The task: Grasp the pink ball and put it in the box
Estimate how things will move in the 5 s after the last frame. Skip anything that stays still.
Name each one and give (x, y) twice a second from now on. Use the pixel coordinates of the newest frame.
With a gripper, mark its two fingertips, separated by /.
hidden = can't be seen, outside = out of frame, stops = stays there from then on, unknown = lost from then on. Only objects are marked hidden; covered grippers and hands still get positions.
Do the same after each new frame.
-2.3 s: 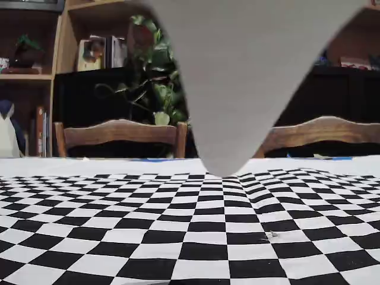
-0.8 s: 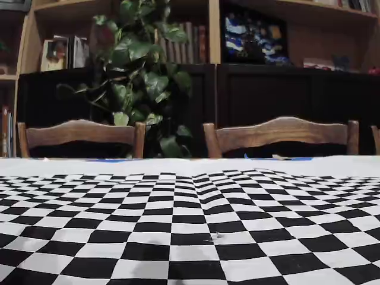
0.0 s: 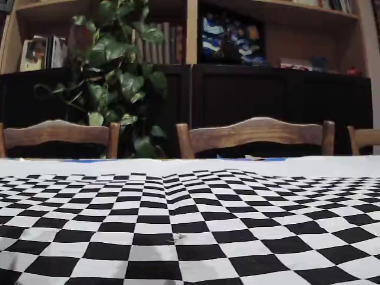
pink ball: hidden hidden hidden hidden (309, 196) (281, 196) (233, 197) (185, 198) (175, 198) stops
white robot gripper: outside outside outside outside outside outside outside outside outside (104, 61)/(234, 58) (109, 93)/(233, 92)

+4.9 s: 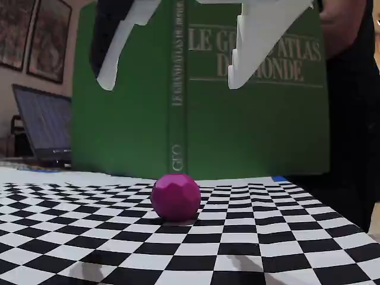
pink ball: (176, 198) (176, 197) (177, 197) (183, 197) (184, 197) (181, 197) (178, 197) (178, 197) (179, 197) (184, 197) (185, 197)
white robot gripper: (108, 88)/(233, 87) (114, 109)/(232, 109) (120, 130)/(230, 131) (127, 152)/(229, 153) (131, 164)/(227, 165) (134, 169)/(226, 170) (137, 175)/(225, 175) (138, 178)/(225, 178) (140, 182)/(224, 182) (140, 190)/(225, 191) (140, 198)/(225, 199)

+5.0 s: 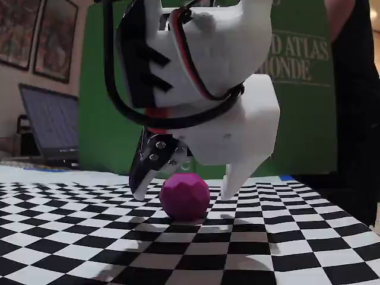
pink ball: (185, 197) (185, 197) (186, 197) (187, 197) (198, 194) (202, 192) (202, 172) (202, 140) (201, 109) (201, 80) (201, 50)
white robot gripper: (140, 198)/(225, 199) (140, 203)/(225, 203) (141, 207)/(225, 208) (141, 212)/(224, 213) (165, 211)/(225, 211) (175, 210)/(226, 210) (174, 192)/(225, 191) (174, 163)/(225, 161) (173, 134)/(225, 132) (171, 107)/(226, 105) (170, 79)/(227, 77)

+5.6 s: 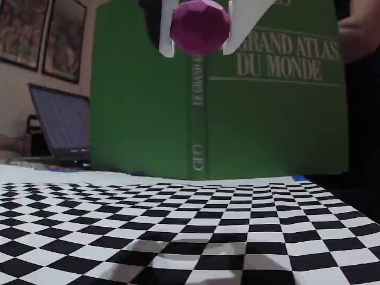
pink ball: (200, 27) (199, 15) (198, 4) hidden hidden hidden hidden hidden hidden hidden hidden
white robot gripper: (169, 56)/(227, 53) (168, 45)/(227, 42) (166, 34)/(227, 31) outside outside outside outside outside outside outside outside

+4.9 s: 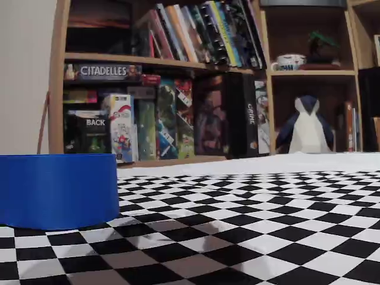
pink ball: hidden (199, 0) (199, 0) (199, 1) (200, 16) (200, 35) (201, 51) (201, 61) (201, 72) (201, 80) (202, 88)
white robot gripper: outside (164, 5)/(232, 3) (165, 13)/(231, 12) (167, 28)/(229, 26) (168, 46)/(229, 44) (169, 64)/(228, 63) (170, 80)/(228, 78) (171, 90)/(228, 88) (171, 100)/(227, 98) (172, 108)/(227, 106) (172, 115)/(227, 114)

